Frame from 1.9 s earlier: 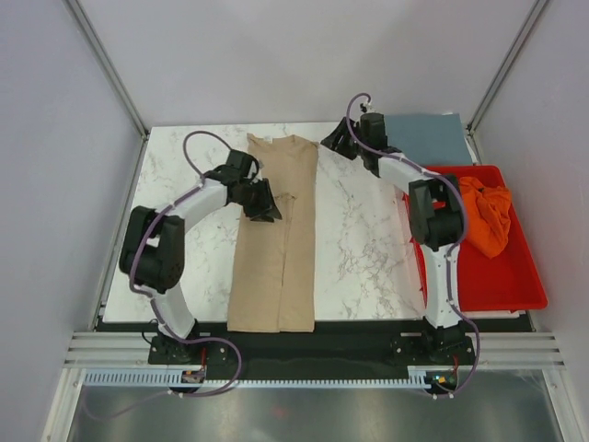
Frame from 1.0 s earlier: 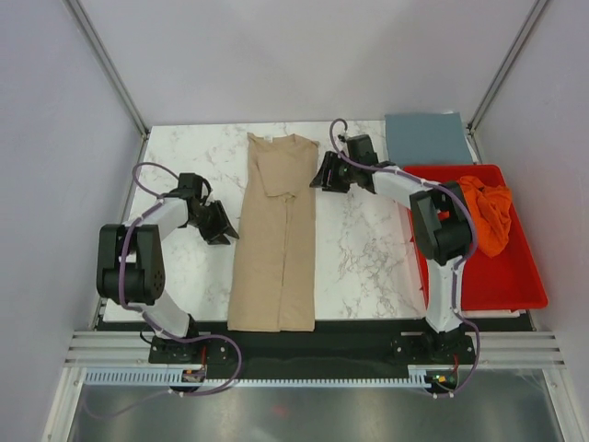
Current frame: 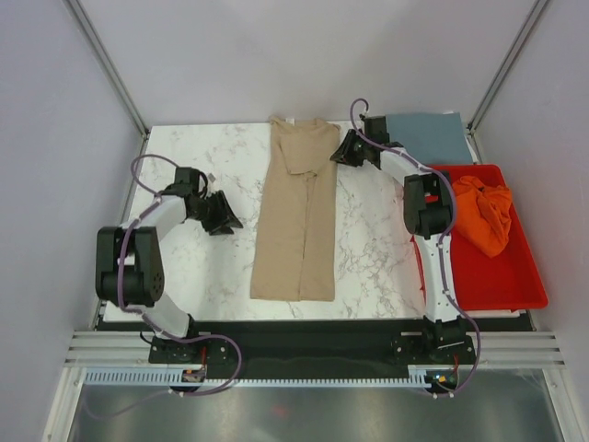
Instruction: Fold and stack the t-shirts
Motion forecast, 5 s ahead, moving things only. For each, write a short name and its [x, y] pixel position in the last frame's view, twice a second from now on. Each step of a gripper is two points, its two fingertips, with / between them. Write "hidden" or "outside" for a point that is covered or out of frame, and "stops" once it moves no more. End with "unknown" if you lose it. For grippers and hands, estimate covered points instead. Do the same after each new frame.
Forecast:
robot's left gripper: [234, 231]/[242, 226] [245, 269]/[256, 265] [251, 288]/[261, 283] [257, 288]/[259, 287] [251, 280]/[258, 276] [254, 280]/[262, 277] [252, 293]/[262, 289] [252, 295]/[253, 294] [252, 295]/[252, 295] [256, 294]/[256, 294] [267, 298]/[267, 298]
robot's right gripper: [331, 159]/[336, 161] [337, 219]/[348, 222] [347, 273]/[357, 277] [334, 290]/[344, 293] [331, 294]/[340, 297] [336, 299]/[336, 299] [345, 301]/[345, 301] [338, 297]/[346, 299] [329, 293]/[338, 295] [330, 297]/[332, 298] [342, 302]/[342, 302]

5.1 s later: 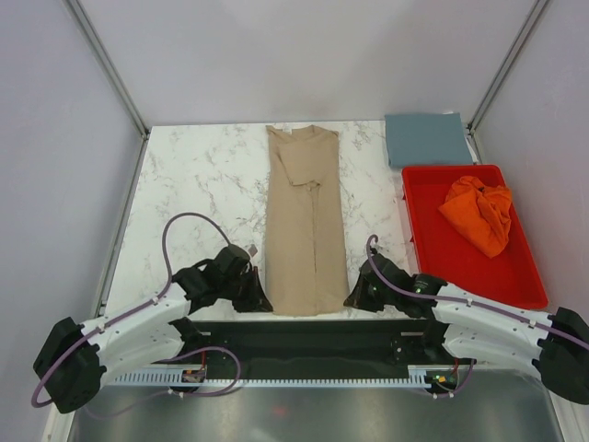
tan t-shirt: [305, 223] [305, 217] [306, 208] [306, 195] [305, 189] stops
robot's left gripper: [271, 308]/[271, 308] [274, 310]/[274, 310] [278, 252]/[278, 252] [275, 201]/[275, 201] [276, 188]/[276, 188] [272, 186]/[273, 185] [263, 182]/[269, 179] [260, 185]/[269, 186] [263, 188]/[271, 190] [270, 186]/[276, 189] [273, 183]/[273, 183]
robot's right gripper: [345, 305]/[345, 305] [353, 307]/[353, 307] [343, 257]/[343, 257] [337, 202]/[337, 202] [339, 188]/[339, 188] [335, 184]/[335, 184] [339, 180]/[346, 180] [341, 195]/[350, 189] [337, 189]/[343, 179] [334, 184]/[339, 175] [330, 174]/[330, 174]

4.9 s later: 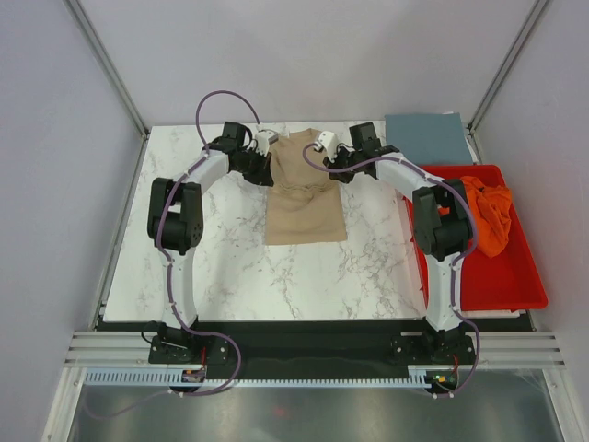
robot's left gripper: [273, 185]/[273, 185] [272, 181]/[272, 181] [270, 184]/[275, 187] [271, 185]/[276, 187] [273, 185]/[273, 185] [270, 185]/[270, 185] [269, 181]/[269, 181] [255, 175]/[264, 178] [262, 211]/[270, 210] [257, 234]/[268, 230] [261, 232]/[268, 229]
robot's right gripper: [331, 176]/[331, 175] [331, 173]/[332, 170] [331, 183]/[334, 175] [329, 186]/[331, 177] [330, 183]/[330, 183] [336, 184]/[336, 184] [335, 178]/[335, 178] [341, 167]/[349, 161] [340, 180]/[352, 180] [341, 226]/[355, 230] [337, 226]/[351, 231]

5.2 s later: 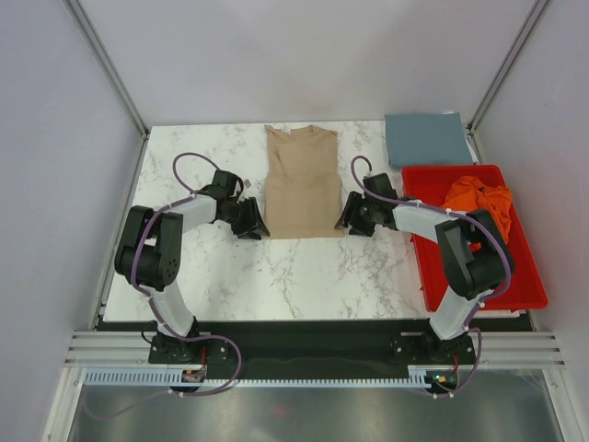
tan t-shirt: [304, 183] [304, 183] [308, 200] [319, 233] [321, 235] [321, 236] [322, 237] [320, 244] [319, 248] [318, 237] [318, 223]
robot's left gripper: [261, 237]/[268, 234] [267, 240]/[268, 240] [269, 260]/[269, 260] [265, 303]/[272, 301] [268, 300]/[279, 295] [279, 302]/[288, 298] [286, 301]/[286, 301] [288, 312]/[288, 312] [287, 314]/[287, 314] [288, 288]/[288, 288] [284, 229]/[284, 229]
robot's right gripper: [336, 227]/[349, 232] [339, 233]/[343, 235] [351, 255]/[351, 255] [362, 294]/[362, 294] [365, 296]/[365, 296] [365, 296]/[365, 296] [366, 296]/[366, 296] [369, 297]/[369, 297] [370, 298]/[370, 298] [368, 271]/[368, 271] [355, 216]/[355, 216]

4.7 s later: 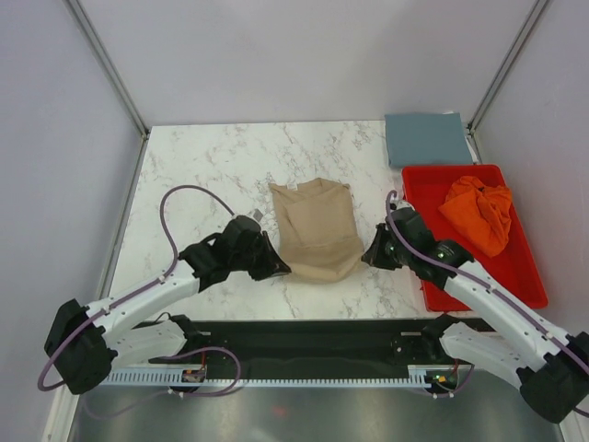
tan t-shirt: [318, 231] [318, 219] [313, 204] [311, 196] stops
robot's left gripper: [289, 270]/[289, 270] [280, 207]/[280, 207] [277, 172]/[277, 172] [276, 157]/[280, 154] [267, 180]/[275, 175] [272, 192]/[277, 190] [274, 190]/[277, 188] [264, 180]/[270, 177] [286, 209]/[292, 207] [279, 218]/[285, 216] [284, 187]/[291, 184]
robot's right gripper: [363, 258]/[363, 258] [354, 200]/[354, 200] [345, 169]/[345, 169] [343, 157]/[350, 159] [342, 168]/[356, 169] [337, 183]/[350, 184] [341, 179]/[346, 180] [347, 182]/[357, 185] [343, 209]/[351, 211] [349, 215]/[350, 215] [344, 185]/[358, 188]

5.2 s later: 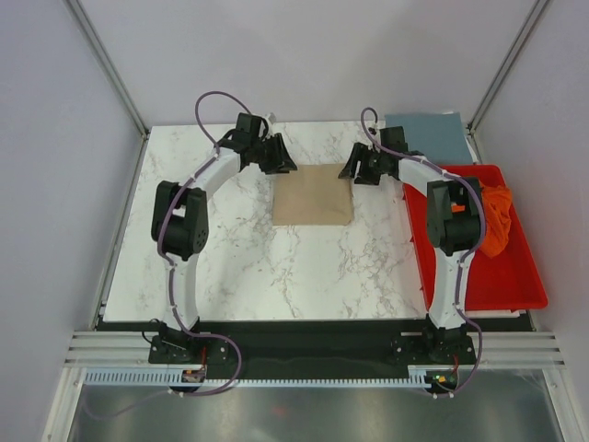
tan t-shirt: [313, 194] [310, 191] [308, 189] [308, 189] [308, 189] [306, 208] [306, 225] [307, 229] stops
robot's left gripper: [289, 171]/[296, 169] [278, 173]/[284, 170] [264, 176]/[272, 172] [265, 216]/[274, 212] [273, 219]/[273, 219] [267, 233]/[267, 233] [255, 255]/[257, 254] [249, 231]/[256, 229] stops
robot's right gripper: [341, 177]/[355, 181] [347, 175]/[348, 175] [345, 171]/[357, 177] [342, 204]/[351, 206] [344, 215]/[345, 215] [343, 240]/[343, 240] [345, 258]/[345, 258] [342, 221]/[362, 225] [338, 201]/[356, 204] [337, 204]/[347, 204] [337, 207]/[346, 207]

